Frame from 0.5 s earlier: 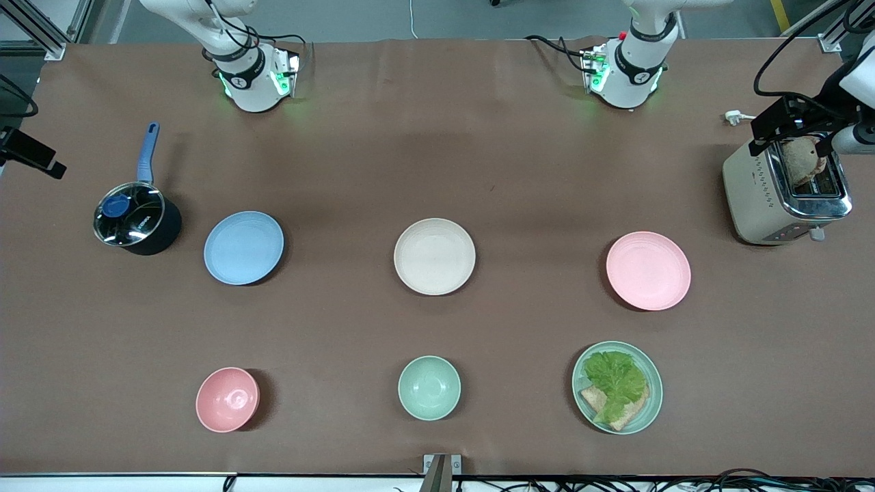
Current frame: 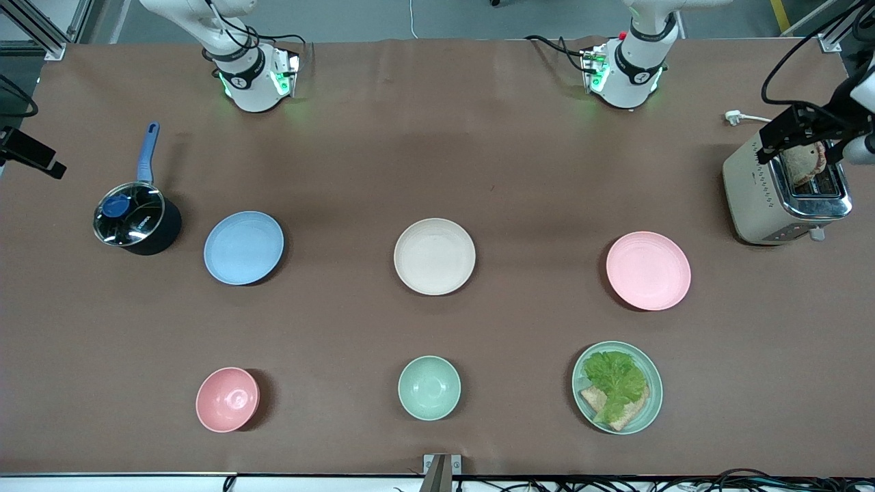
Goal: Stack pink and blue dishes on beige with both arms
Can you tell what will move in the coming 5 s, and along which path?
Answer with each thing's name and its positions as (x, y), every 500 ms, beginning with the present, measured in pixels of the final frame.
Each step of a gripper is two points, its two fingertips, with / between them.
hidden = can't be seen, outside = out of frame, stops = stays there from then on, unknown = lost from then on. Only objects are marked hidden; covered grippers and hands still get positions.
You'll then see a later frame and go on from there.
pink plate: (648, 271) (648, 271) (648, 271) (648, 271) (649, 271) (649, 275) (579, 263) (505, 257) (452, 253) (441, 255) (436, 256)
blue plate: (243, 247) (243, 247) (243, 247) (243, 247) (243, 247) (244, 248) (253, 250) (240, 252) (264, 254) (333, 247) (389, 239)
robot's left gripper: (761, 160)/(823, 161) (750, 239)/(798, 241) (716, 265)/(748, 272) (685, 276)/(704, 282) (682, 279)/(688, 281) (692, 286)/(693, 287) (621, 268)/(623, 268) (525, 249)/(527, 249) (488, 249)/(489, 249) (477, 250)/(481, 250) (481, 267)/(506, 264)
robot's right gripper: (7, 161)/(60, 173) (21, 174)/(76, 178) (113, 230)/(155, 231) (166, 262)/(199, 256) (183, 269)/(213, 262) (207, 261)/(224, 258) (218, 259)/(221, 258) (196, 258)/(198, 257) (220, 255)/(222, 255) (292, 249)/(294, 249) (350, 238)/(352, 238)

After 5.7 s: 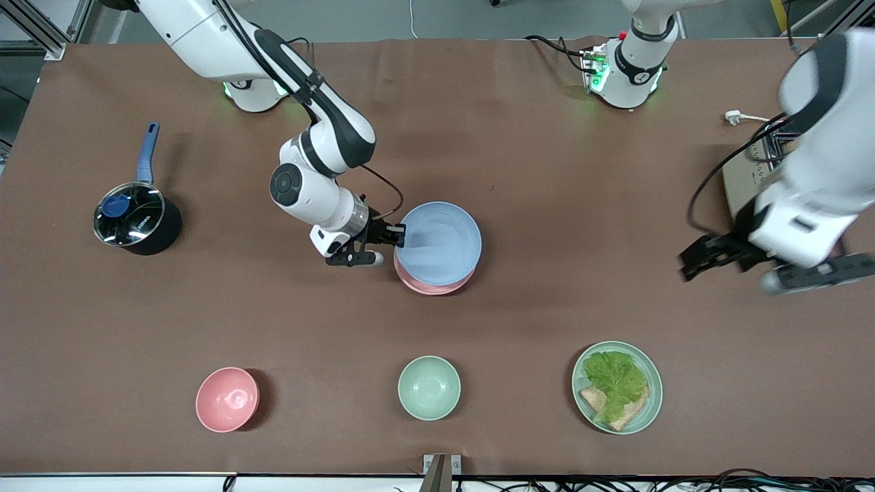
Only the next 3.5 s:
robot's left gripper: (687, 275)/(739, 266) (763, 187)/(828, 182) (734, 159)/(797, 157) (735, 157)/(797, 155) (732, 157)/(793, 156) (734, 154)/(796, 155) (750, 149)/(812, 149) (761, 146)/(825, 145)
robot's right gripper: (399, 244)/(401, 244) (397, 248)/(398, 248) (392, 250)/(400, 250) (367, 251)/(398, 251) (246, 239)/(284, 244) (72, 215)/(124, 224) outside/(35, 170) outside/(54, 185)

